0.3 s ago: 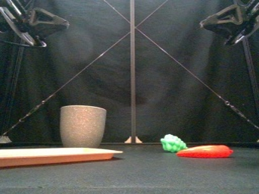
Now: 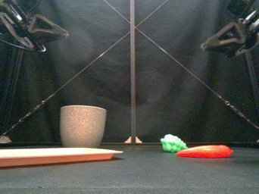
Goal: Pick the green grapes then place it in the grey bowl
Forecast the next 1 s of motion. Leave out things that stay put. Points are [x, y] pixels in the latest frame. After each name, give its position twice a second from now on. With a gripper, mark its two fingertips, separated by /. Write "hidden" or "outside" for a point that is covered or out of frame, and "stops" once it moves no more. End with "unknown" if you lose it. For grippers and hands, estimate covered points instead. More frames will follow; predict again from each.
left gripper: [68, 34]/[67, 36] [68, 47]/[67, 50] [69, 48]/[68, 51]
right gripper: [202, 46]/[203, 49] [194, 81]/[196, 82] [177, 101]/[179, 102]

